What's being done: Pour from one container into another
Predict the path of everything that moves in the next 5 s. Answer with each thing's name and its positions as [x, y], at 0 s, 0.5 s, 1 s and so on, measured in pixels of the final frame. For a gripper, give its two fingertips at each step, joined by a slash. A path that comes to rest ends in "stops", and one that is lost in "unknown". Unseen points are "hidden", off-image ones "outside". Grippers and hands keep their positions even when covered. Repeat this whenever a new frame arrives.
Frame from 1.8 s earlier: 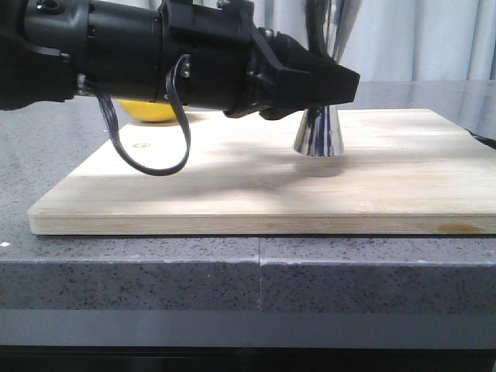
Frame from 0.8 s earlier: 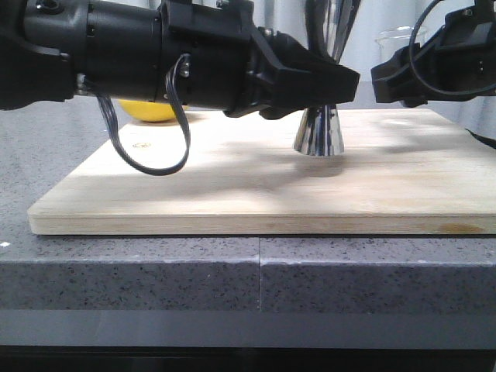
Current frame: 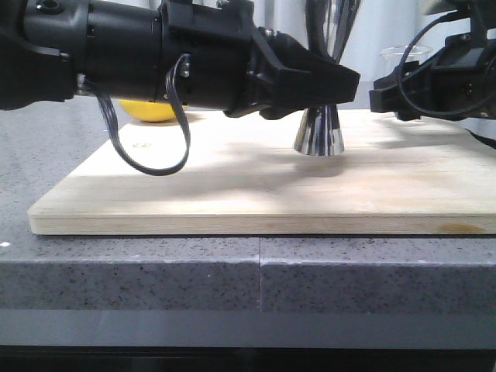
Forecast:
steel double-cone jigger: [325, 76] [325, 76] [325, 76] [325, 76] [325, 76] [325, 76] [325, 76] [325, 76] [276, 60] [243, 54] [244, 67]
small clear glass beaker: [405, 77] [403, 88] [402, 95] stops
robot's left gripper: [345, 84]/[355, 86] [345, 84]/[355, 86] [345, 84]/[355, 86] [345, 84]/[355, 86] [345, 84]/[355, 86] [345, 84]/[355, 86] [345, 84]/[355, 86] [344, 84]/[353, 86] [289, 67]/[297, 68] [264, 64]/[271, 65] [264, 75]/[271, 76]
robot's right gripper: [383, 90]/[415, 82] [382, 101]/[413, 94] [381, 105]/[412, 98] [381, 106]/[412, 99] [375, 107]/[417, 98] [373, 88]/[421, 78] [379, 52]/[430, 42] outside outside outside outside

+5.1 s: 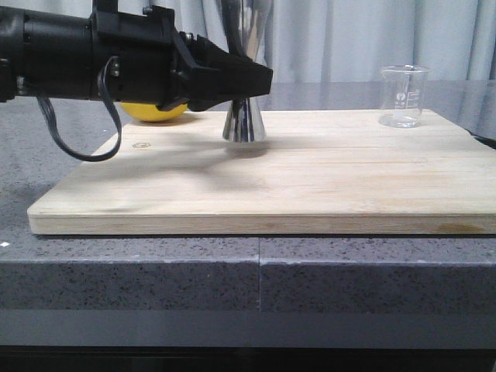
steel double-cone jigger: [244, 70] [243, 73] [246, 88] [245, 88] [248, 89] stops
robot's left gripper: [262, 82]/[269, 84] [263, 85]/[269, 86] [265, 95]/[271, 97] [264, 97]/[271, 99] [266, 97]/[272, 99] [264, 93]/[278, 97] [265, 91]/[282, 97] [262, 84]/[280, 93] [260, 88]/[279, 97] [241, 84]/[259, 92] [244, 73]/[260, 79]

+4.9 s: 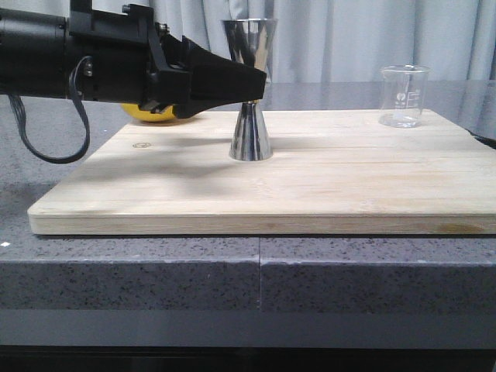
robot's left gripper: [244, 78]/[261, 85] [231, 68]/[245, 74] [191, 40]/[202, 42] outside outside outside outside outside outside outside outside

